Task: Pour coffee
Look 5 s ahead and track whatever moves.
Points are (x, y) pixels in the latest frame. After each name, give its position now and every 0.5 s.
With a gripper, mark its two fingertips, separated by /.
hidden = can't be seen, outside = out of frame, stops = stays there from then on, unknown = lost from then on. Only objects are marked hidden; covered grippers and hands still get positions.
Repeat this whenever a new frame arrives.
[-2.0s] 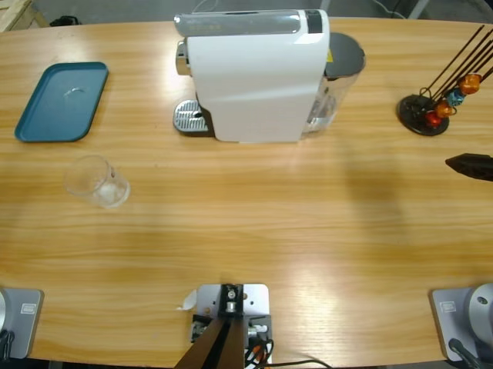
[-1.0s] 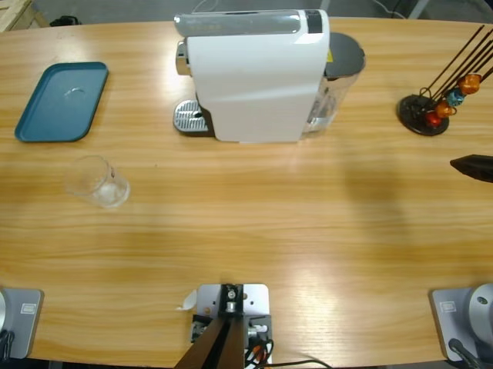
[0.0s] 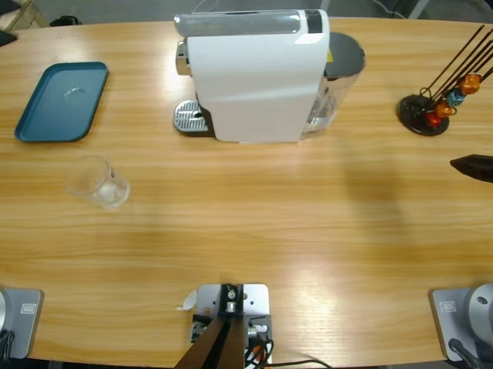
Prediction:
silver coffee machine lever: (237, 24) (237, 24) (237, 24) (237, 24) (237, 24) (238, 24) (243, 20) (267, 8) (290, 6) (295, 6) (295, 6)
left gripper: (18, 38)/(21, 6) (132, 40)/(143, 0) (169, 43)/(191, 10) (176, 39)/(188, 22) (178, 28)/(183, 22) (177, 23)/(182, 17) (179, 19)/(184, 11) outside outside (122, 86)/(84, 45) (123, 91)/(84, 55)
right gripper: (450, 162)/(491, 122) (450, 162)/(491, 122) (448, 163)/(491, 123) (447, 163)/(491, 123) (444, 164)/(491, 124) (442, 165)/(491, 125) (441, 165)/(491, 125) (441, 165)/(491, 125) (443, 157)/(491, 119) (466, 105)/(491, 79) (457, 95)/(484, 75)

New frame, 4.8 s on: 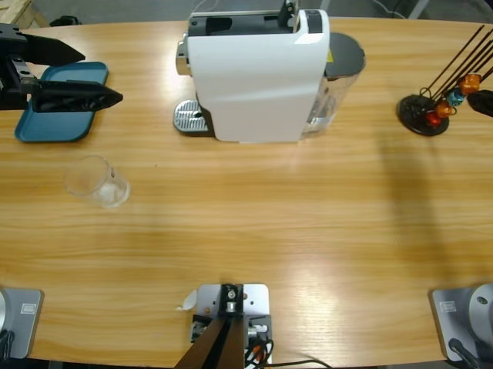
orange coffee capsule: (470, 84) (470, 84) (470, 84) (470, 84) (470, 83) (471, 83) hidden hidden hidden hidden (159, 22)
left gripper: (123, 97)/(85, 58) (122, 81)/(82, 52) (133, 81)/(93, 51) (140, 83)/(100, 52) (143, 85)/(103, 54) (146, 89)/(106, 57) (149, 92)/(108, 59) (151, 94)/(110, 61) (153, 95)/(112, 63) (113, 110)/(75, 76) (74, 125)/(38, 89)
right gripper: (467, 97)/(491, 74) (442, 93)/(471, 77) (449, 91)/(473, 78) (453, 91)/(472, 79) (455, 91)/(469, 80) (456, 91)/(469, 79) outside outside outside outside (163, 30)/(169, 14)

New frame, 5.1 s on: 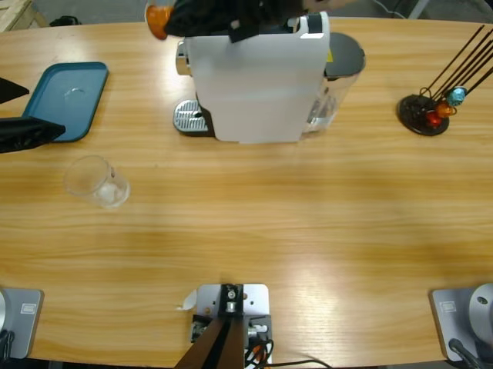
silver coffee machine lever: (295, 6) (295, 6) (295, 6) hidden (295, 6) (292, 6) (283, 6) (255, 11) (240, 16) (239, 20) (237, 23)
orange coffee capsule: (159, 22) (189, 20) (206, 18) hidden hidden hidden hidden hidden hidden hidden hidden
left gripper: (66, 128)/(30, 91) (68, 133)/(31, 95) (69, 137)/(33, 99) (71, 141)/(35, 104) (72, 144)/(35, 106) (74, 155)/(39, 117) (75, 171)/(41, 132) (75, 182)/(40, 144) (71, 182)/(36, 143) (65, 177)/(29, 136) (60, 172)/(21, 129)
right gripper: (163, 30)/(169, 14) (192, 29)/(198, 12) (206, 39)/(212, 23) (199, 67)/(206, 54) (308, 76)/(316, 69) outside outside (177, 2)/(185, 0) outside outside outside

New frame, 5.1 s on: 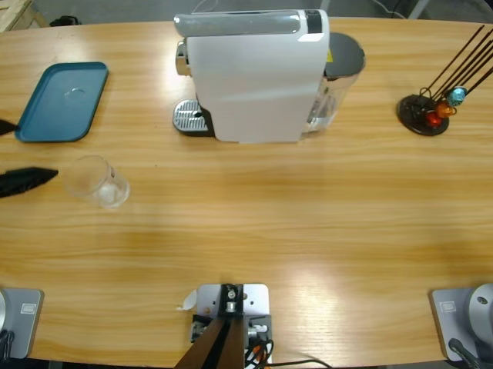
clear glass cup: (97, 181) (97, 181) (98, 181) (99, 182) (98, 170) (106, 144) (137, 125) (168, 106) (180, 99) stops
left gripper: (59, 171)/(20, 128) (83, 224)/(61, 171) (96, 213)/(72, 170) (104, 200)/(82, 164) (105, 185)/(86, 152) (114, 156)/(97, 122) (144, 136)/(130, 103) (174, 116)/(164, 84) (186, 109)/(177, 76) (187, 113)/(177, 75) (153, 107)/(135, 66)
right gripper: outside (310, 91)/(356, 45) (310, 91)/(356, 45) (305, 95)/(351, 49) (299, 105)/(346, 59) (304, 107)/(350, 63) (317, 89)/(361, 53) (329, 72)/(373, 43) (332, 64)/(376, 38) (329, 64)/(373, 38) (333, 33)/(367, 11)

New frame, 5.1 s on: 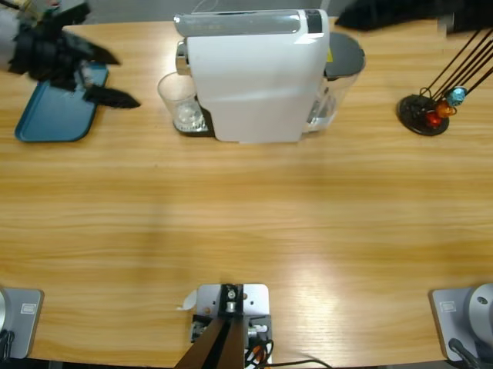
left gripper: (141, 105)/(121, 64) (97, 130)/(65, 99) (100, 135)/(69, 105) (102, 136)/(71, 106) (103, 137)/(72, 107) (105, 139)/(75, 110) (105, 141)/(75, 112) (106, 144)/(76, 113) (102, 152)/(73, 115) (102, 161)/(75, 123) (109, 159)/(81, 120)
right gripper: (335, 23)/(366, 2) outside outside (304, 10)/(309, 5) (308, 10)/(312, 5) (309, 9)/(313, 5) (309, 9)/(313, 5) outside (380, 76)/(428, 44) (404, 123)/(456, 85) (392, 136)/(442, 96)

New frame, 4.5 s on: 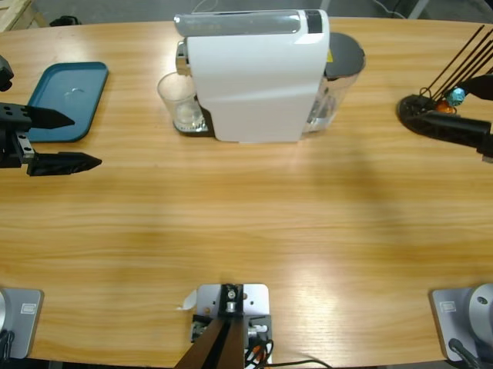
left gripper: (102, 161)/(75, 123) (109, 159)/(81, 120) (115, 157)/(87, 117) (116, 159)/(88, 119) (116, 163)/(87, 122) (116, 165)/(87, 125) (116, 167)/(88, 127) stops
right gripper: (404, 123)/(456, 85) (392, 136)/(442, 96) (381, 149)/(427, 107) (377, 153)/(422, 111) (375, 155)/(420, 114) (375, 154)/(420, 115) (376, 153)/(420, 113) (372, 154)/(415, 115) (369, 153)/(412, 115) (369, 153)/(412, 115) (365, 154)/(408, 116)

